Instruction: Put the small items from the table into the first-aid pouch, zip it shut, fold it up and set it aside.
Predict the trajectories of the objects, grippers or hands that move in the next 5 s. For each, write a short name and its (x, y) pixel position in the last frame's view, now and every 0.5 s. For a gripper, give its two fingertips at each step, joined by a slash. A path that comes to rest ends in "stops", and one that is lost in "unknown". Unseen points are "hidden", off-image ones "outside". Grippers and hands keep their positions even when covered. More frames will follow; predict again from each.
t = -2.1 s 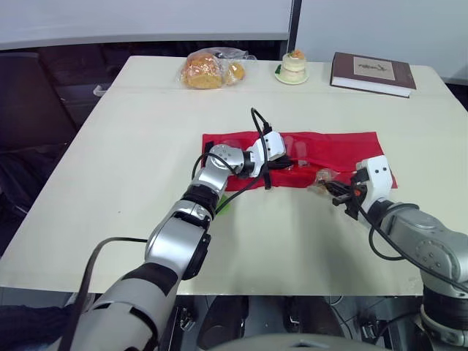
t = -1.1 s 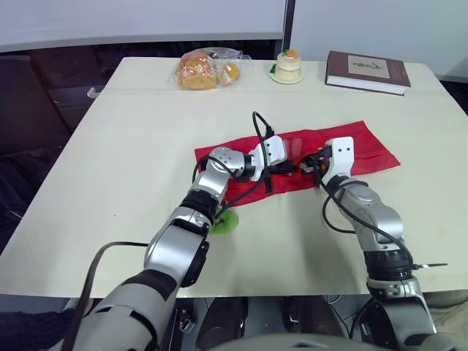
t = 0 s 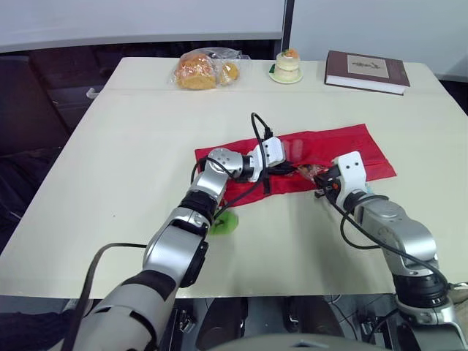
red first-aid pouch: (294, 163) (295, 163) (287, 165) (285, 168) (282, 169) (279, 168) (278, 168) (279, 168) (276, 169) (270, 168) (252, 167)
plastic-wrapped brown bandage roll: (309, 173) (303, 167) (297, 165) (298, 175) (294, 180) (288, 181) (287, 180) (289, 168) (288, 161) (279, 156) (263, 156)
light blue packet: hidden hidden (374, 206) (374, 207) (373, 206) (371, 204) (370, 205) (370, 205) hidden (363, 206) (361, 208)
green ring zipper pull: (220, 222) (220, 222) (229, 240) (227, 233) (222, 225) (214, 219) (213, 217) (215, 220) (214, 220) (203, 215) (181, 211)
left gripper: (297, 168)/(296, 170) (298, 170)/(297, 172) (296, 171)/(295, 174) (290, 173)/(289, 176) (283, 173)/(282, 176) (274, 173)/(274, 176) (273, 173)/(273, 176) (278, 176)/(277, 179) (274, 175)/(274, 177) (263, 171)/(262, 174) (244, 170)/(243, 173)
right gripper: (313, 177)/(317, 173) (304, 169)/(309, 166) (298, 162)/(302, 159) (304, 172)/(307, 169) (299, 181)/(305, 175) (287, 188)/(298, 177) (284, 187)/(289, 182) (287, 176)/(291, 173) (299, 181)/(301, 178) (348, 198)/(360, 188) (383, 219)/(412, 190)

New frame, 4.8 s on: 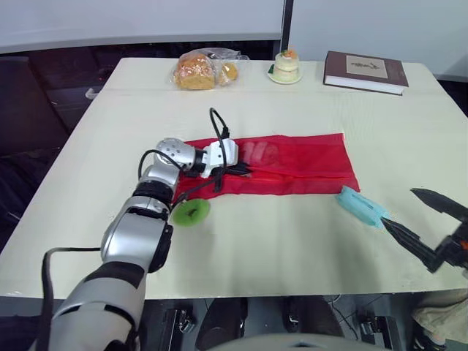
red first-aid pouch: (260, 167) (240, 167) (238, 167) (237, 167) (238, 167) (237, 167) (241, 166) (244, 165) (247, 166) (250, 167) (252, 168)
plastic-wrapped brown bandage roll: (270, 155) (253, 157) (252, 157) hidden hidden hidden hidden hidden hidden hidden hidden
light blue packet: (363, 207) (357, 209) (360, 211) (360, 210) (361, 211) (361, 210) (361, 210) (361, 211) (361, 212) (337, 197) (326, 188)
green ring zipper pull: (191, 212) (166, 210) (163, 207) stops
left gripper: (252, 170)/(251, 173) (231, 171)/(231, 174) (230, 152)/(231, 177) (276, 145)/(274, 177) (295, 154)/(296, 186) (294, 161)/(295, 180) (300, 164)/(300, 175) (307, 166)/(306, 171) (310, 166)/(309, 169) (314, 168)/(313, 171) (317, 170)/(316, 173)
right gripper: (380, 218)/(410, 189) (386, 222)/(414, 192) (370, 224)/(393, 189) (374, 217)/(402, 187) (366, 218)/(399, 193) (363, 211)/(399, 189) (360, 216)/(385, 191) (357, 220)/(371, 193) (362, 220)/(370, 207) (337, 205)/(344, 198) (325, 194)/(332, 189)

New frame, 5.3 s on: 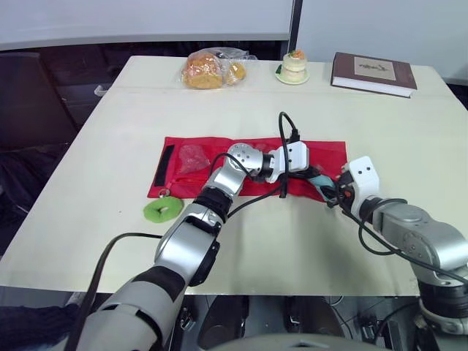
red first-aid pouch: (254, 168) (258, 169) (257, 170) (259, 171) (267, 174) (276, 177) (278, 178) (292, 181) (348, 190) (350, 191) (352, 192)
plastic-wrapped brown bandage roll: hidden hidden hidden hidden hidden (292, 165) (292, 167) (305, 171) (359, 181) (361, 181) (363, 182)
light blue packet: (322, 184) (322, 168) (323, 170) (327, 170) (337, 168) (347, 170) (347, 170) (362, 174) (419, 184) stops
green ring zipper pull: (163, 209) (163, 210) (163, 211) (163, 210) (167, 211) (171, 213) hidden (188, 219) (245, 231) stops
left gripper: (319, 171)/(318, 174) (321, 173)/(320, 176) (322, 175)/(321, 178) (323, 178)/(323, 181) (333, 181)/(332, 184) (333, 178)/(331, 190) (301, 168)/(296, 204) (265, 175)/(261, 213) (256, 175)/(258, 211) (240, 178)/(250, 201) (239, 183)/(252, 191)
right gripper: (321, 189)/(327, 184) (320, 177)/(329, 174) (320, 183)/(334, 177) (324, 187)/(334, 181) (335, 190)/(344, 184) (349, 202)/(367, 195) (355, 202)/(382, 199) (386, 209)/(390, 207) (444, 220)/(454, 216) (421, 225)/(451, 209) (363, 225)/(387, 194)

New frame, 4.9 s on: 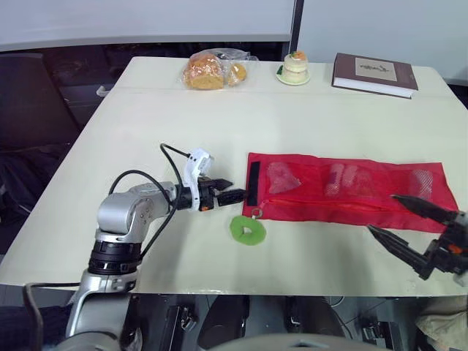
red first-aid pouch: (352, 192) (352, 192) (352, 190) (352, 191) (353, 192) (353, 191) (346, 188) (329, 185) (312, 182) (290, 181) (292, 181)
plastic-wrapped brown bandage roll: (363, 182) (363, 182) (363, 181) (363, 181) (364, 181) (364, 181) (357, 180) (341, 177) (326, 175) (304, 173) (306, 173)
light blue packet: (420, 185) (422, 186) (420, 185) (420, 185) (422, 186) (422, 185) (415, 183) (399, 179) (383, 176) (360, 171) (361, 171)
green ring zipper pull: (248, 230) (249, 230) (251, 230) (251, 229) (253, 229) (261, 224) (297, 216) (359, 209) (422, 202) (420, 197) (424, 199)
left gripper: (233, 184)/(249, 193) (261, 181)/(266, 183) (258, 186)/(262, 186) (258, 187)/(261, 187) (258, 187)/(261, 187) (258, 186)/(261, 186) (251, 185)/(254, 185) (235, 186)/(238, 185) (220, 187)/(223, 186) (199, 191)/(202, 190) (187, 166)/(202, 177)
right gripper: (367, 226)/(390, 195) (347, 223)/(371, 187) (330, 226)/(352, 187) (276, 235)/(286, 195) (249, 247)/(253, 211) (261, 241)/(263, 221) (301, 222)/(304, 216) (363, 214)/(366, 209) (426, 207)/(429, 202) (433, 205)/(463, 198) (395, 204)/(425, 207)

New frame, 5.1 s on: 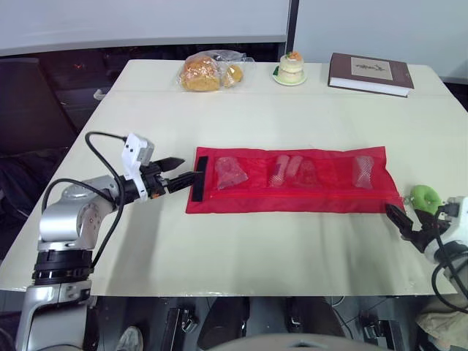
red first-aid pouch: (293, 181) (287, 180) (284, 179) (284, 180) (303, 186) (290, 188) (290, 188) (292, 187) (295, 188) (295, 188) (289, 187)
plastic-wrapped brown bandage roll: (307, 173) (303, 173) (299, 172) (302, 173) (335, 181) hidden hidden hidden hidden hidden hidden
light blue packet: (363, 172) (358, 170) (354, 171) (352, 172) hidden hidden hidden hidden hidden hidden hidden
green ring zipper pull: (426, 200) (419, 197) (409, 195) (399, 190) (390, 165) (325, 191) (312, 186) (303, 185) (305, 185) (305, 186) (301, 188)
left gripper: (185, 160)/(203, 174) (233, 159)/(235, 192) (245, 163)/(244, 201) (254, 165)/(251, 207) (254, 160)/(252, 203) (253, 161)/(250, 203) (246, 166)/(247, 205) (231, 177)/(237, 201) (216, 189)/(226, 190) (235, 186)/(240, 185) (228, 188)/(231, 188)
right gripper: (385, 204)/(415, 209) (374, 199)/(396, 203) (376, 199)/(387, 200) (378, 197)/(381, 195) (380, 186)/(383, 183) (328, 207)/(331, 203) (316, 220)/(325, 193) (317, 216)/(332, 178) (338, 202)/(358, 165) (333, 199)/(353, 161) (325, 204)/(343, 166)

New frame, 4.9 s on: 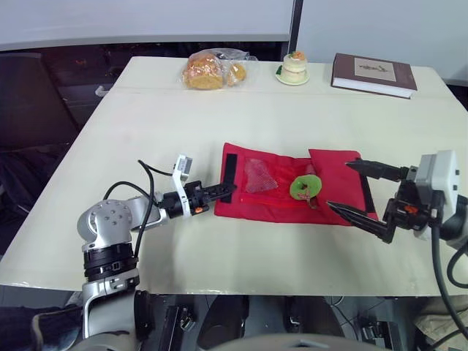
red first-aid pouch: (295, 186) (266, 187) (249, 183) (257, 180) (274, 182) (291, 184) (299, 184) (302, 185) stops
green ring zipper pull: (306, 187) (278, 190) (260, 192) (262, 195) hidden hidden hidden hidden hidden hidden hidden
left gripper: (233, 188)/(236, 187) (204, 184)/(208, 183) (194, 170)/(197, 169) (220, 163)/(224, 163) (258, 171)/(262, 170) (296, 178)/(300, 178) (317, 183)/(320, 184) (326, 187)/(329, 187) (330, 188)/(334, 189) (327, 180)/(332, 186) (324, 165)/(331, 169)
right gripper: (326, 203)/(344, 164) (314, 196)/(326, 172) (295, 182)/(296, 179) (296, 189)/(297, 186) (328, 193)/(329, 190) (360, 197)/(361, 194) (380, 198)/(381, 195) (391, 196)/(392, 193) (388, 206)/(400, 190) (383, 214)/(405, 187) (384, 214)/(407, 186)

